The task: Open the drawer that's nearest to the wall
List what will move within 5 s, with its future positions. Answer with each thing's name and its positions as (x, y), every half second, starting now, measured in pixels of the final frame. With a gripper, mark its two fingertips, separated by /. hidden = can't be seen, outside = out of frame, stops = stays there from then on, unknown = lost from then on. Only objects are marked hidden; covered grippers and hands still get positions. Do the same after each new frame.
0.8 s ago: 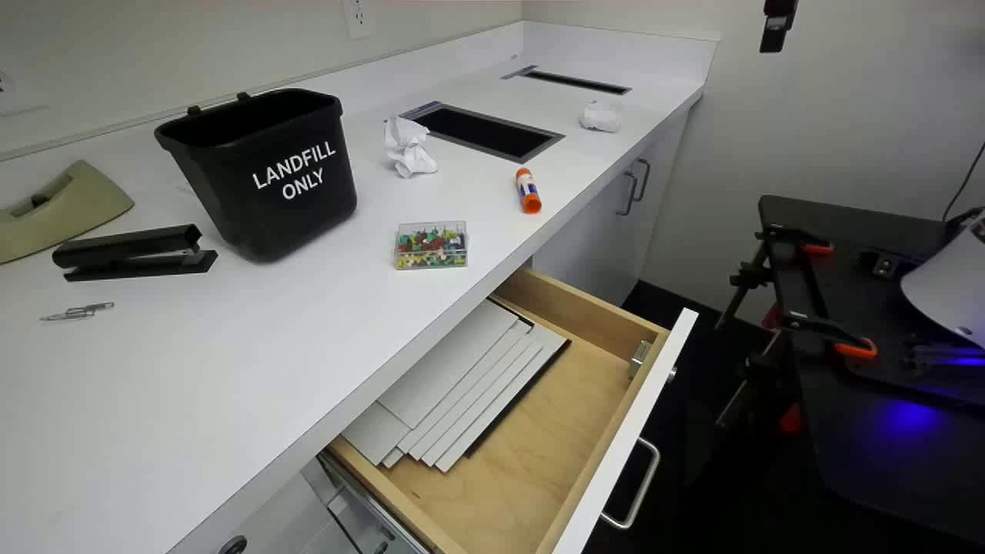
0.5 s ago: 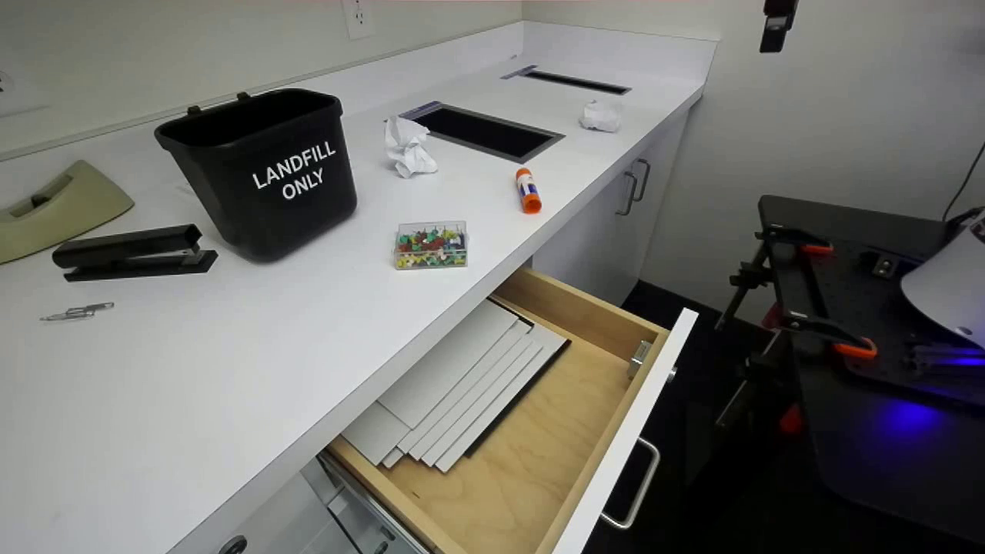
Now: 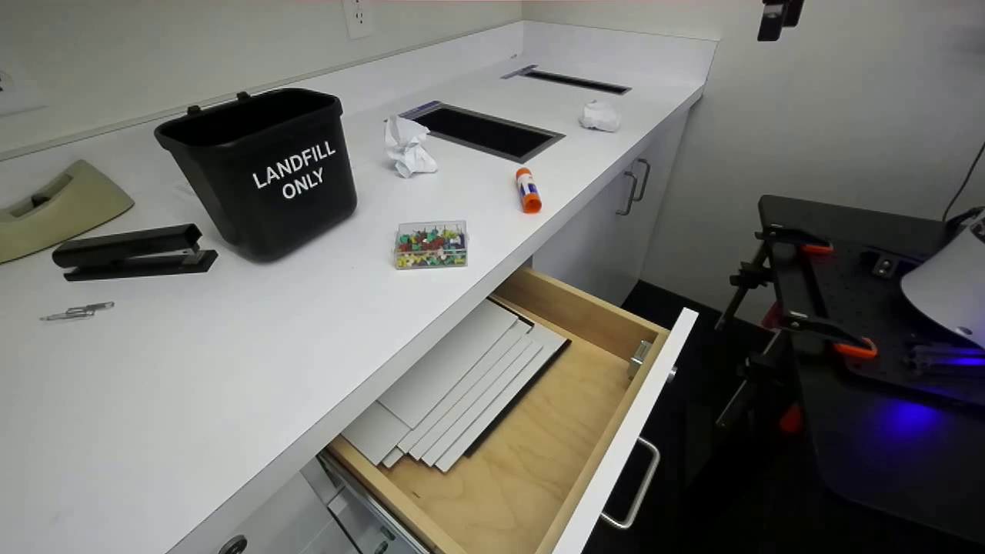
gripper: (784, 24)/(769, 36) (802, 46)/(768, 43) (793, 77)/(752, 69) (789, 76)/(746, 61) (786, 103)/(744, 80) (772, 139)/(737, 113) (767, 138)/(732, 112) (734, 152)/(707, 126) (692, 160)/(679, 139) (678, 172)/(667, 153) (666, 176)/(658, 159)

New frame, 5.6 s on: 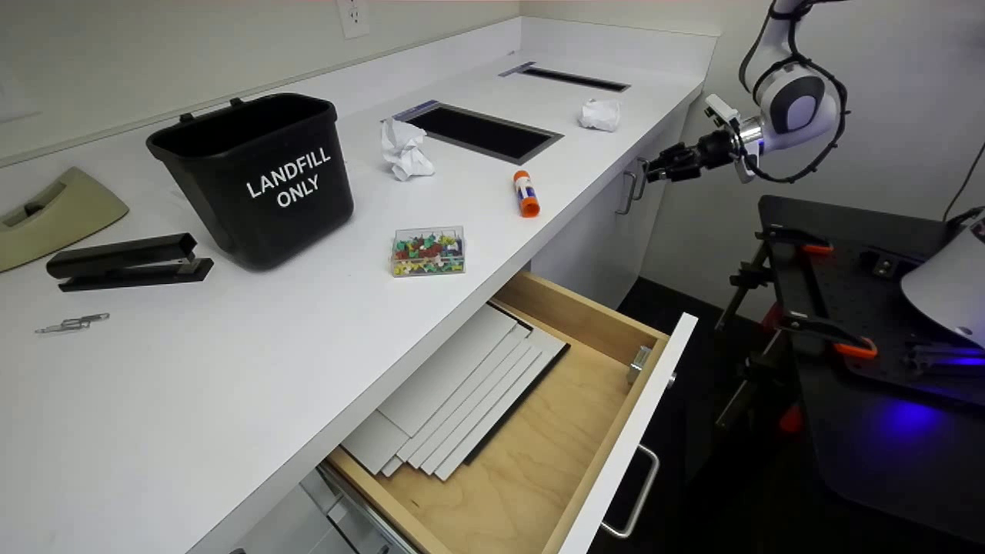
white cabinet door with metal handle: (643, 209) (647, 210) (659, 214) (685, 220) (704, 223) stops
gripper: (647, 180)/(643, 170) (648, 173)/(648, 171) (676, 179)/(675, 177) (737, 185)/(736, 183) (788, 181)/(787, 179) (805, 197)/(793, 185) (853, 171)/(826, 149) (891, 124)/(859, 97) (840, 86)/(807, 57) (767, 77)/(735, 49) (771, 76)/(738, 49)

